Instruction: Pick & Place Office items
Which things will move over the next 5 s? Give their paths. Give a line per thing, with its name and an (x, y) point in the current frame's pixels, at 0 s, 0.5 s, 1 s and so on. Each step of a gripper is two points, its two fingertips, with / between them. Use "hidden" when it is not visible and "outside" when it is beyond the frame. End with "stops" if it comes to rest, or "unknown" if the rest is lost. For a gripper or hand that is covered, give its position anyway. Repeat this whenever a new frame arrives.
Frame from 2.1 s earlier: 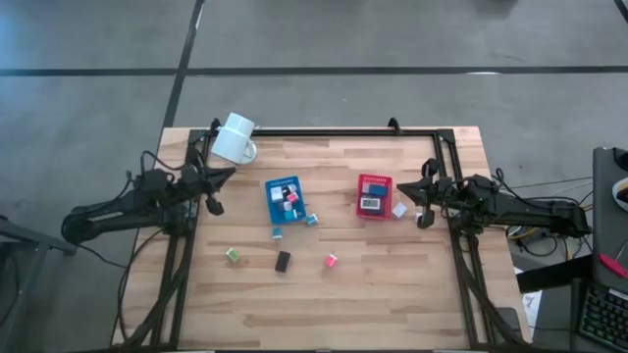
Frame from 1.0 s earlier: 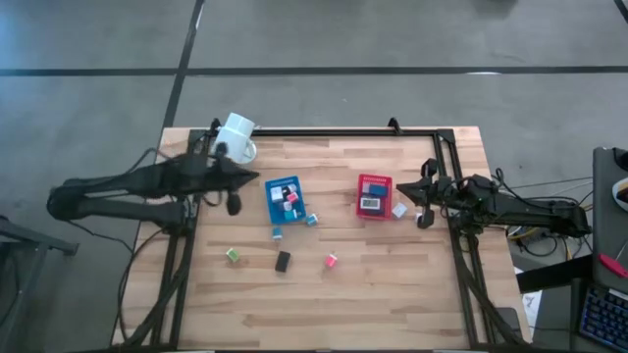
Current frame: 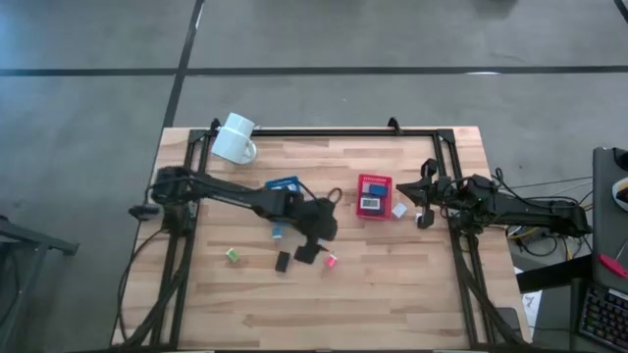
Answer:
pink and white stamp: (331, 260) (331, 260) (331, 260) (331, 260) hidden hidden hidden hidden (274, 183) (253, 177) hidden
robot's left gripper: (333, 235)/(327, 251) (334, 250)/(326, 266) (336, 252)/(326, 267) (338, 253)/(328, 267) (331, 248)/(324, 264) (335, 252)/(329, 268) (333, 251)/(329, 266) (335, 253)/(332, 260) (313, 204)/(312, 213) (246, 174)/(248, 182) (238, 167)/(241, 174)

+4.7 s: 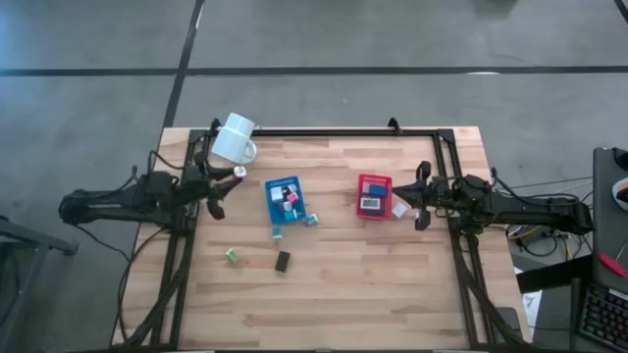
pink and white stamp: (239, 173) hidden hidden hidden (282, 185) stops
robot's left gripper: (239, 170)/(242, 177) (248, 168)/(252, 174) (285, 184)/(287, 190) (283, 186)/(287, 195) (276, 169)/(284, 191) (249, 178)/(250, 180) (242, 178)/(242, 178) (232, 165)/(232, 165) stops
robot's right gripper: (391, 190)/(391, 190) (391, 189)/(391, 189) (389, 190)/(389, 190) (389, 190)/(389, 190) (389, 190)/(389, 190) (389, 189)/(389, 189) (389, 189)/(389, 189) (386, 192)/(386, 192) (351, 205)/(351, 203) (299, 242)/(293, 230) (287, 265)/(273, 255)

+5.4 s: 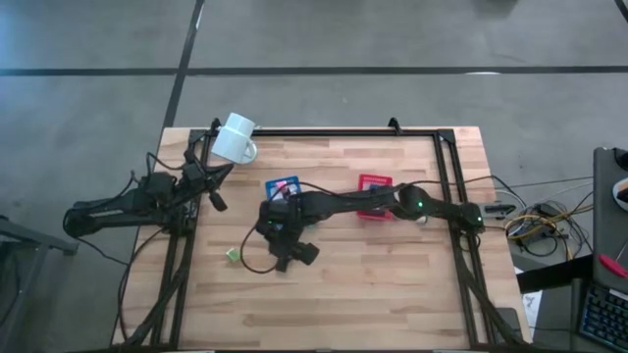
black rectangular block: (283, 262) (283, 262) (283, 263) (284, 262) (279, 251) (306, 211) (338, 185) (362, 190) (375, 192) stops
robot's right gripper: (285, 264)/(271, 255) (288, 264)/(275, 256) (291, 264)/(281, 258) (291, 265)/(284, 260) (288, 257)/(280, 251) (308, 199)/(305, 189) (346, 184)/(348, 176) (369, 189)/(372, 181) (378, 196)/(381, 188) stops

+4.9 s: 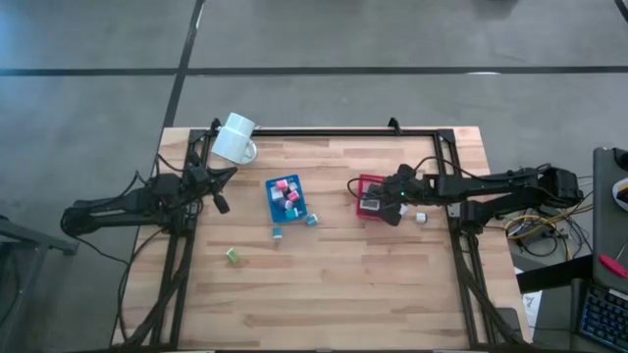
robot's left gripper: (236, 168)/(236, 168) (236, 167)/(236, 167) (235, 165)/(236, 165) (237, 168)/(237, 168) (239, 168)/(240, 169) (246, 174)/(246, 174) stops
robot's right gripper: (378, 199)/(382, 190) (378, 199)/(384, 188) (376, 191)/(383, 179) (392, 194)/(395, 184) (404, 200)/(404, 199) (399, 200)/(399, 200) (398, 193)/(398, 193) (398, 191)/(398, 191) (400, 180)/(400, 180) (393, 178)/(394, 177) (403, 196)/(405, 192)

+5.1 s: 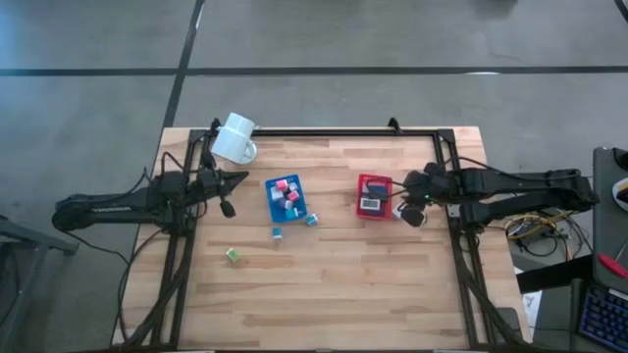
robot's left gripper: (248, 172)/(249, 173) (248, 172)/(249, 173) (249, 176)/(249, 177) (257, 195)/(257, 195) (241, 212)/(243, 215) (233, 237)/(233, 253) (242, 240)/(234, 255) (235, 245)/(224, 257) (237, 251)/(227, 263) (234, 253)/(229, 260) (267, 247)/(263, 255)
robot's right gripper: (403, 198)/(406, 192) (390, 201)/(394, 189) (386, 193)/(387, 186) (385, 193)/(386, 189) stops

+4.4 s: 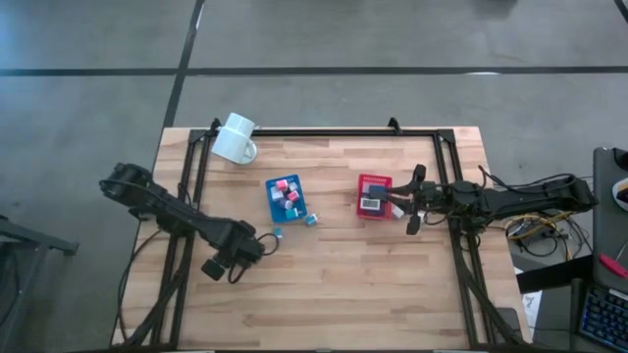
green and white stamp: hidden hidden (263, 218) (257, 210) (255, 203) hidden hidden hidden (285, 200) stops
robot's left gripper: (234, 252)/(229, 259) (260, 253)/(255, 261) (271, 222)/(269, 231) (260, 206)/(261, 215) (259, 204)/(260, 213) (260, 177)/(263, 186) (282, 186)/(284, 194) (290, 195)/(292, 202) (287, 182)/(292, 202) (266, 162)/(268, 171) (261, 170)/(261, 170)

